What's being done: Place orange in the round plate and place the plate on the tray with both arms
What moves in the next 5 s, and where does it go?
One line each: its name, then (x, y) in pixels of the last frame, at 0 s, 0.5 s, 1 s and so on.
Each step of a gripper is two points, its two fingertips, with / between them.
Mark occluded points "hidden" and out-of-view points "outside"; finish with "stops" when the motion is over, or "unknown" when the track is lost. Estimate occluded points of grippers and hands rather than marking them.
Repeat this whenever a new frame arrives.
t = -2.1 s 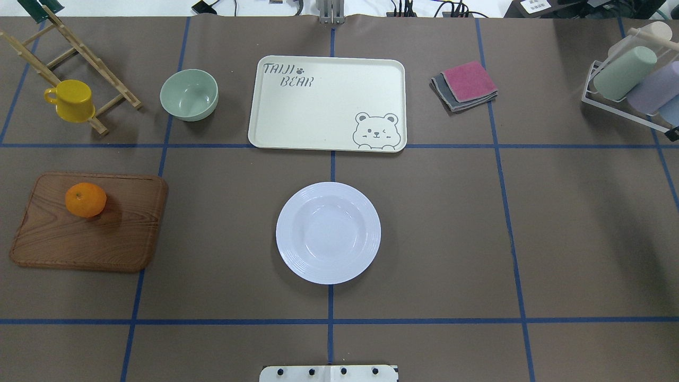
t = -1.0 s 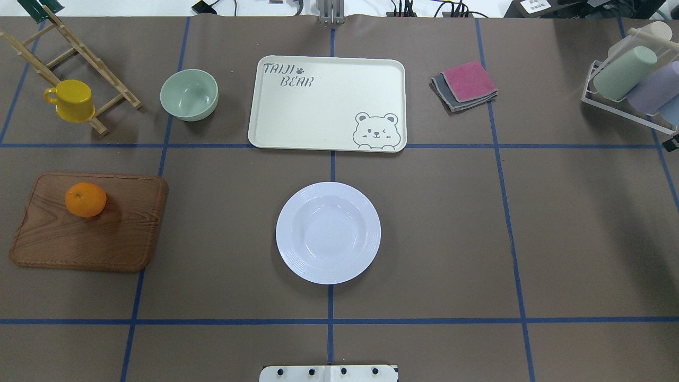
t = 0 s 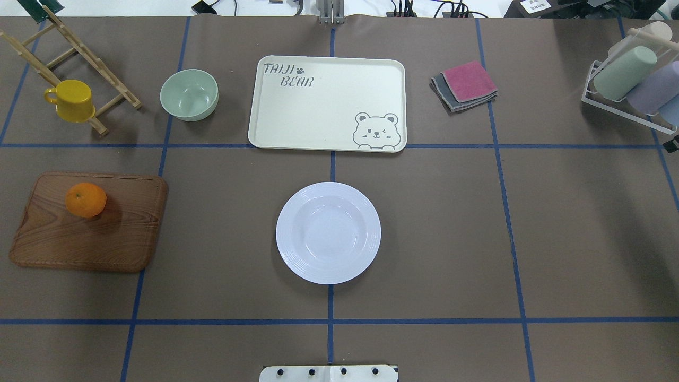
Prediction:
orange: (86, 199) (86, 199) (86, 199) (86, 199) (86, 199) (86, 199) (86, 199) (86, 199) (86, 199) (94, 197) (134, 182)
robot's left gripper: outside outside outside outside (18, 148)/(52, 156) (47, 182)/(82, 190) (58, 194)/(94, 203) (63, 201)/(99, 211) (66, 202)/(100, 212) (79, 200)/(107, 208) (141, 181)/(169, 182)
robot's right gripper: (668, 148)/outside (666, 152)/outside (651, 157)/outside (622, 168)/(653, 157) (603, 172)/(633, 160) (596, 175)/(625, 162) stops

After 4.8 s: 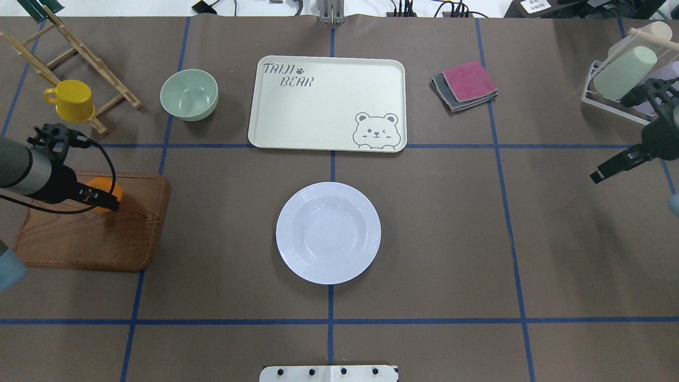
orange: (103, 195) (184, 170) (281, 194) (329, 208) (325, 216) (323, 218) stops
robot's left gripper: (107, 193)/(134, 199) (202, 175)/(232, 174) (273, 199)/(305, 202) (313, 215)/(345, 220) (312, 218)/(342, 224) (302, 221)/(339, 228) (288, 220)/(329, 227) (239, 193)/(281, 202) (218, 174)/(260, 183) (202, 162)/(243, 172) (199, 162)/(240, 172)
robot's right gripper: (594, 179)/(623, 166) (592, 179)/(620, 166) (586, 178)/(614, 164) (574, 173)/(602, 159) (568, 172)/(595, 157) (564, 174)/(591, 160) (548, 170)/(575, 156) (480, 149)/(513, 144) (420, 142)/(454, 151) (395, 151)/(417, 175) (385, 179)/(399, 203)

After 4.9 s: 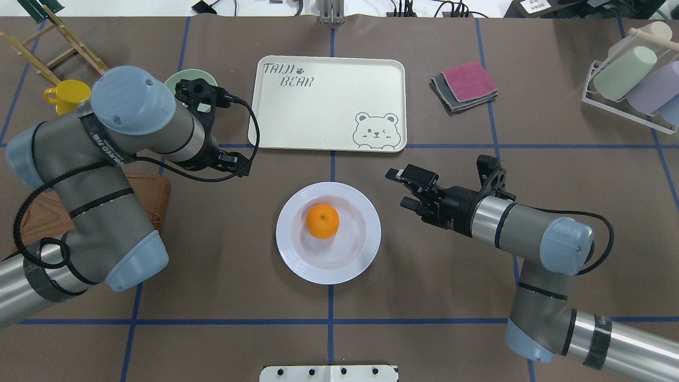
orange: (323, 221) (323, 221) (323, 221) (323, 221) (322, 220) (317, 215) (311, 194) (315, 153) (322, 105) (323, 86) (323, 86)
white round plate: (328, 232) (328, 232) (328, 232) (328, 232) (328, 232) (324, 228) (319, 209) (321, 167) (325, 118) (325, 97) (324, 97)
robot's left gripper: (199, 162)/(241, 172) (198, 163)/(239, 173) (197, 164)/(238, 173) (197, 164)/(238, 174) (197, 164)/(238, 174) (197, 165)/(239, 174) (198, 164)/(239, 174) (196, 162)/(238, 172) (165, 153)/(207, 164) (89, 122)/(129, 138) (55, 111)/(95, 129)
robot's right gripper: (387, 175)/(401, 200) (377, 210)/(391, 232) (376, 221)/(389, 241) (370, 229)/(380, 242) (365, 232)/(373, 242) (366, 235)/(367, 236) (364, 221)/(364, 222) (361, 184)/(361, 185) (365, 129)/(365, 130) (354, 110)/(354, 112) (350, 113)/(350, 115)

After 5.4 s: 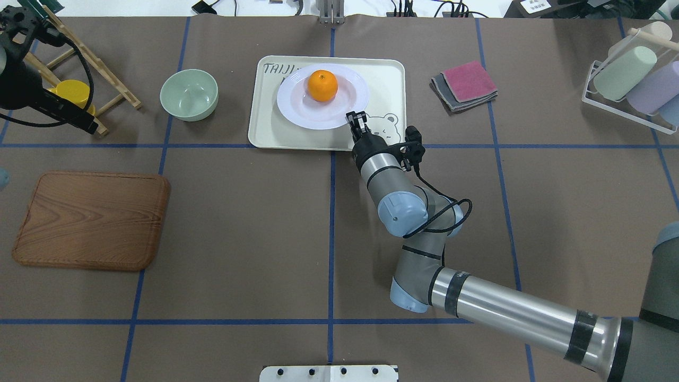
robot's left gripper: (52, 109)/(92, 128) (49, 108)/(90, 126) (46, 106)/(86, 124) (37, 102)/(76, 124) (24, 99)/(61, 124) (6, 101)/(42, 128) outside/(7, 134) outside outside outside outside
robot's right gripper: (351, 114)/(351, 117) (360, 111)/(363, 129) (372, 125)/(381, 154) (421, 132)/(443, 151) (520, 110)/(548, 111) (598, 133)/(627, 115) outside outside outside outside outside

